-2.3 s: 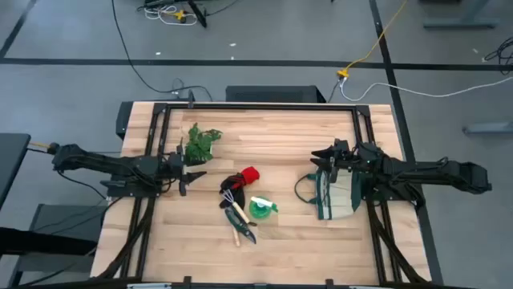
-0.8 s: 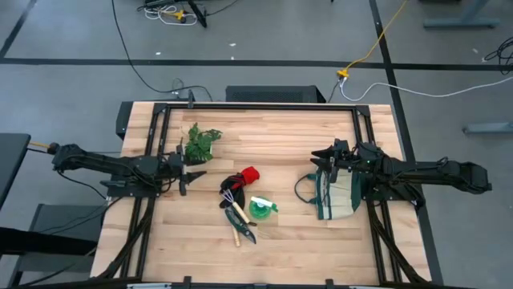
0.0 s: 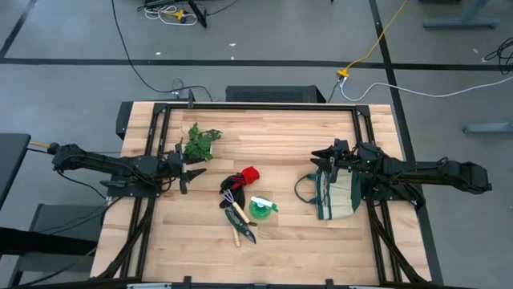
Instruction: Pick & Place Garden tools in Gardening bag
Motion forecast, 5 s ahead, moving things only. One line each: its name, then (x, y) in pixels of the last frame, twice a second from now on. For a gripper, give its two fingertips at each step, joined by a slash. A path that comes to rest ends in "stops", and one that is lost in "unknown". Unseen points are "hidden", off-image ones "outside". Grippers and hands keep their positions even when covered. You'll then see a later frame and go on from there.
robot's right gripper: (310, 159)/(311, 153) (311, 156)/(311, 150) (307, 153)/(308, 147) (309, 164)/(311, 158) (319, 186)/(323, 179) (323, 182)/(329, 176) (323, 180)/(330, 175) (322, 181)/(329, 177) stops

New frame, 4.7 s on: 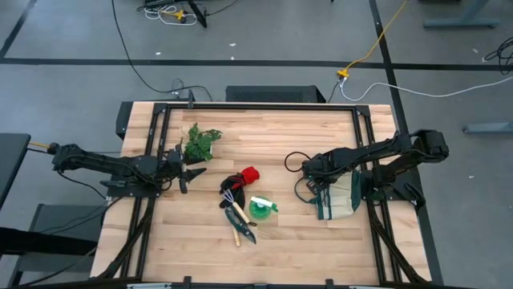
cream and green gardening bag: (336, 191) (336, 193) (335, 193) (334, 193) (318, 184) (302, 175) (282, 163) (264, 147) (255, 140) (252, 139) (249, 140)
robot's left gripper: (205, 160)/(207, 169) (205, 160)/(207, 169) (205, 160)/(207, 169) (205, 160)/(207, 169) (205, 160)/(207, 169) (205, 160)/(207, 169) (205, 160)/(207, 169) (205, 160)/(207, 169) (205, 160)/(207, 169) (205, 160)/(207, 169) (202, 150)/(203, 158)
robot's right gripper: (321, 182)/(327, 178) (324, 182)/(325, 180) (324, 182)/(325, 182) (321, 183)/(321, 183) (310, 175)/(310, 175) (300, 165)/(300, 165) (287, 147)/(287, 147) (273, 132)/(273, 132) (264, 122)/(265, 122) (259, 124)/(259, 124) (256, 125)/(256, 125)

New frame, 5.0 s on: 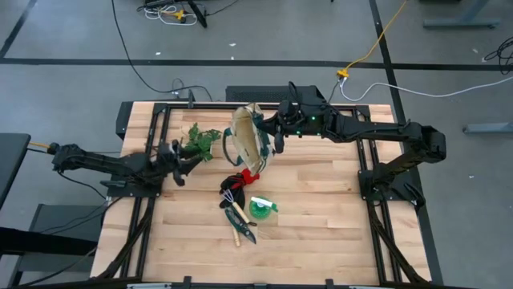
robot's left gripper: (202, 150)/(203, 158) (200, 148)/(200, 155) (206, 148)/(207, 155) (217, 147)/(220, 154) (224, 145)/(225, 151) (227, 145)/(228, 151) (228, 148)/(228, 149) stops
robot's right gripper: (256, 125)/(256, 125) (253, 127)/(253, 127) (253, 127)/(253, 127) (253, 127)/(253, 127) (253, 128)/(253, 128) (253, 128)/(253, 128) (254, 130)/(254, 130) (256, 132)/(256, 132) (270, 128)/(270, 127) (277, 126)/(277, 126) (284, 122)/(284, 122)

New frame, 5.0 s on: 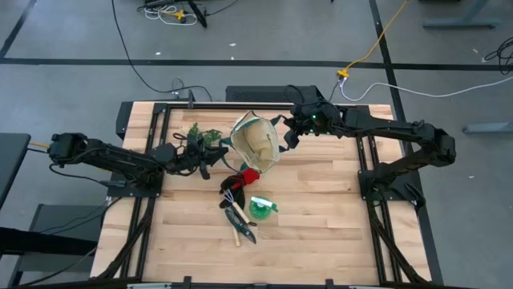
cream and green gardening bag: (255, 142) (257, 140) (256, 137) (254, 133) (253, 130) (253, 125) stops
robot's left gripper: (228, 150)/(228, 150) (228, 150)/(229, 151) (227, 142)/(227, 142) (225, 134)/(226, 134) (223, 129)/(223, 130) (224, 118)/(224, 118) (220, 116)/(220, 116) (225, 121)/(225, 121) (224, 120)/(225, 120) stops

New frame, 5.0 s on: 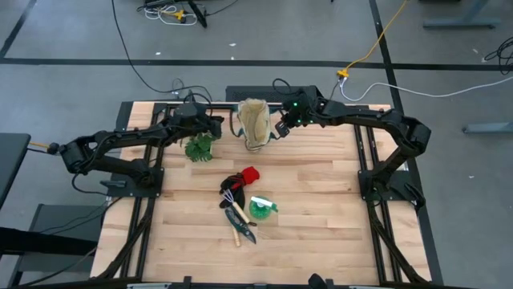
robot's left gripper: (222, 118)/(224, 119) (230, 114)/(232, 115) (247, 114)/(249, 116) (262, 119)/(264, 121) (259, 119)/(261, 121) stops

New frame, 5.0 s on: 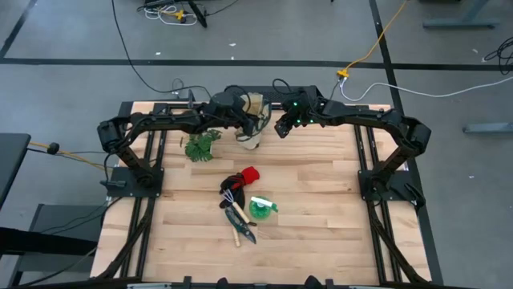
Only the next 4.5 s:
robot's left gripper: (257, 117)/(259, 119) (257, 116)/(259, 117) (256, 110)/(258, 113) (249, 124)/(250, 126) (250, 143)/(251, 146) stops
robot's right gripper: (276, 123)/(282, 118) (274, 124)/(279, 118) (273, 125)/(278, 119) (270, 132)/(274, 126) (266, 158)/(267, 151) (274, 192)/(274, 184) (276, 206)/(277, 196) (279, 213)/(281, 202) stops

